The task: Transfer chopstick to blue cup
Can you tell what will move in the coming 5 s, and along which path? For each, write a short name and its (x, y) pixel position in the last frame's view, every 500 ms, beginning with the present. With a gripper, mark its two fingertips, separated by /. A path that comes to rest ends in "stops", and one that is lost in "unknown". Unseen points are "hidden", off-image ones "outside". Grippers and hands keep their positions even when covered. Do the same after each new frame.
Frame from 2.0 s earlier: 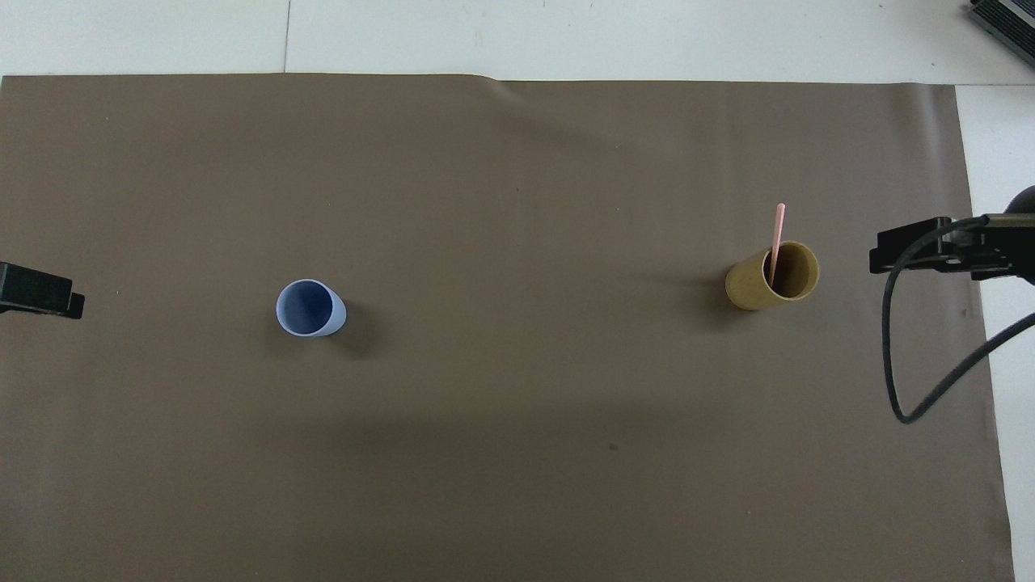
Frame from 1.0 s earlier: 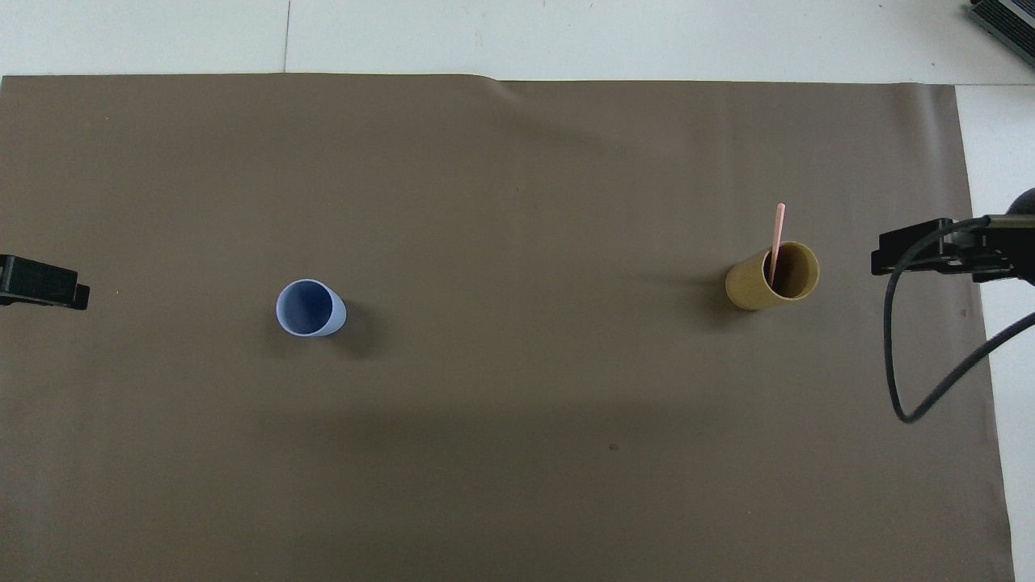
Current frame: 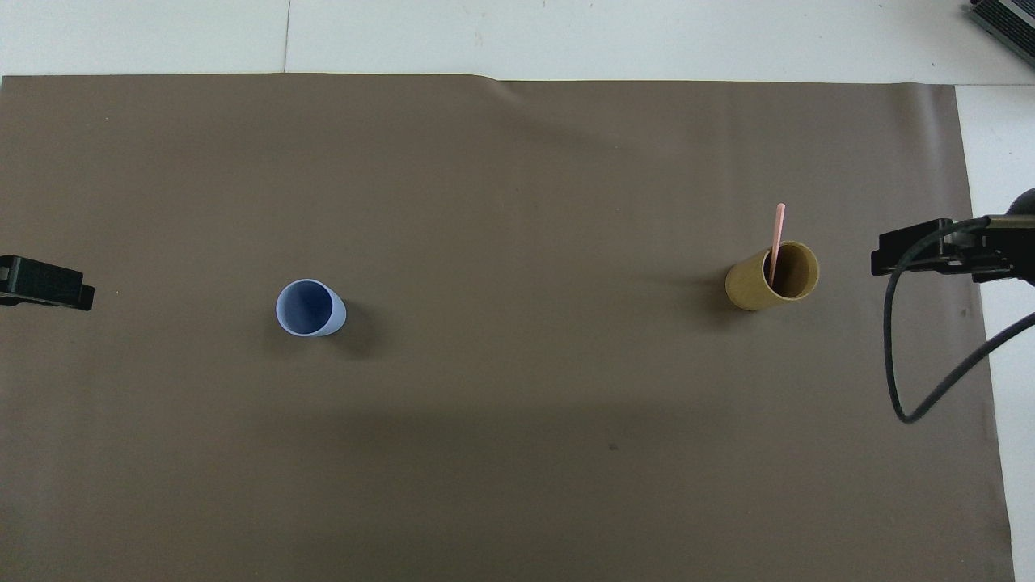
blue cup: (310, 309) (310, 309) (310, 309) (310, 309) (310, 309) (310, 309) (310, 309) (306, 292) (390, 287) (500, 325) (527, 340)
robot's left gripper: (79, 296)/outside (99, 301)/(5, 299) (172, 296)/(94, 300) (249, 292)/(182, 307) (299, 292)/(238, 308) (304, 307)/(244, 322) (299, 314)/(271, 321) (282, 297)/(279, 298) (361, 293)/(358, 294) (480, 332)/(477, 333) (499, 340)/(496, 341)
robot's right gripper: (975, 269)/(880, 262) (975, 269)/(880, 262) (975, 269)/(880, 262) (977, 269)/(881, 262) (980, 269)/(885, 261) (980, 269)/(885, 262) (980, 269)/(885, 262) (980, 269)/(885, 262) (980, 268)/(885, 261) (980, 269)/(885, 261) (952, 236)/(863, 229)

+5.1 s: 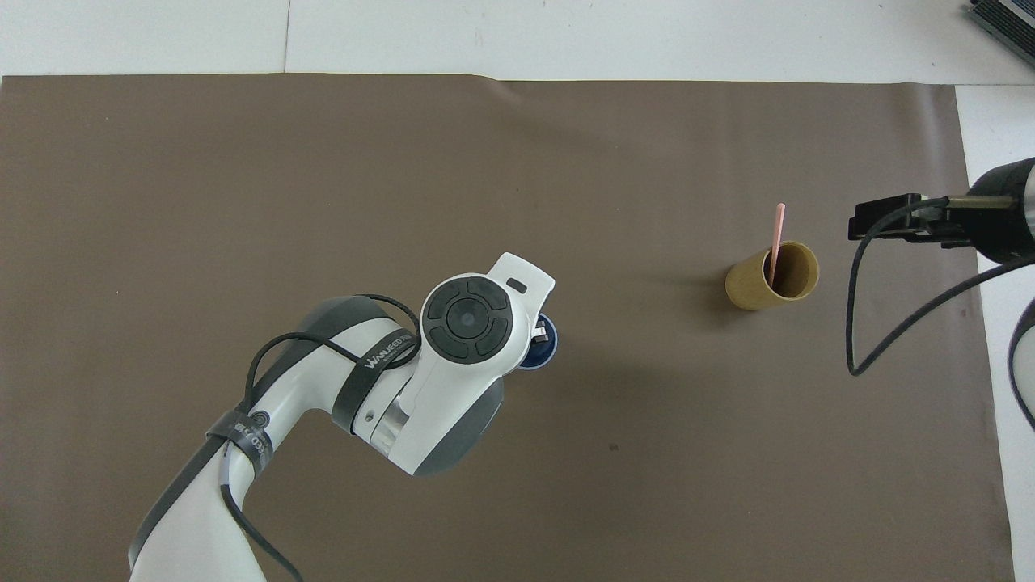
pink chopstick: (776, 251) (776, 251) (776, 251) (776, 251) (776, 251) (775, 250) (774, 248) (773, 246) (812, 249) (792, 238) (619, 278)
robot's left gripper: (500, 343)/(498, 344) (512, 343)/(485, 349) (501, 327)/(441, 343) (386, 288)/(315, 305) (255, 281)/(181, 290) (159, 287)/(80, 289) (96, 286)/(2, 287) (61, 291)/outside stops
robot's right gripper: (943, 235)/(855, 227) (877, 189)/(801, 193) (841, 178)/(771, 182) (813, 215)/(748, 228) (802, 211)/(759, 220) (792, 200)/(766, 205) (782, 198)/(776, 199) (796, 182)/(789, 183) (849, 173)/(841, 175) (842, 167)/(834, 168) (646, 203)/(638, 205)

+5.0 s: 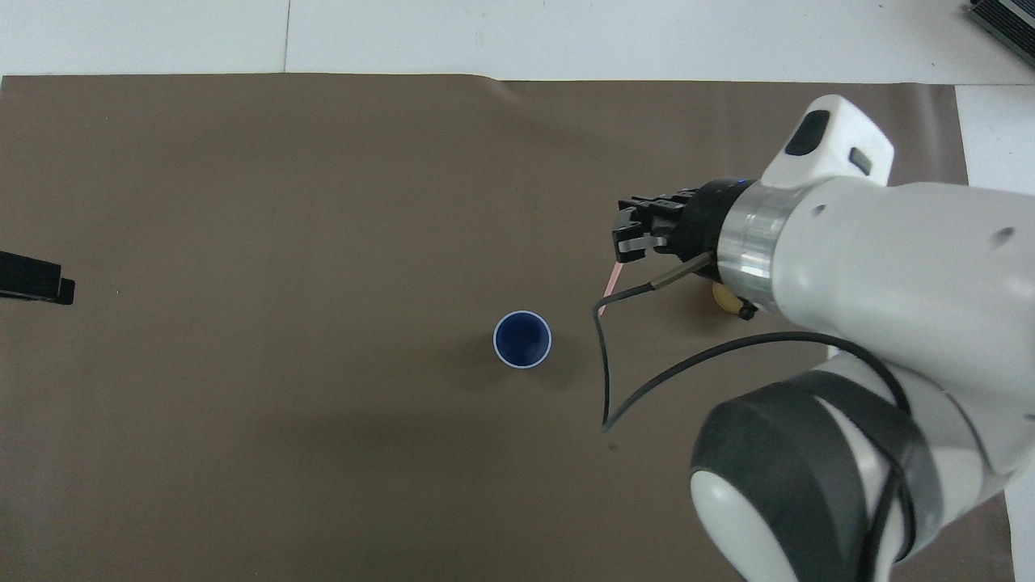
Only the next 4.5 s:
pink chopstick: (611, 280) (521, 305) (535, 315) (522, 315) (513, 310) stops
robot's right gripper: (634, 205)/(627, 208) (520, 238)/(513, 241) (519, 256)/(514, 260) (514, 267)/(499, 281) (528, 255)/(483, 296) (635, 219)/(570, 266) (827, 237)/(744, 264) (898, 255)/(802, 251) (958, 291)/(861, 278) (960, 299)/(863, 288)

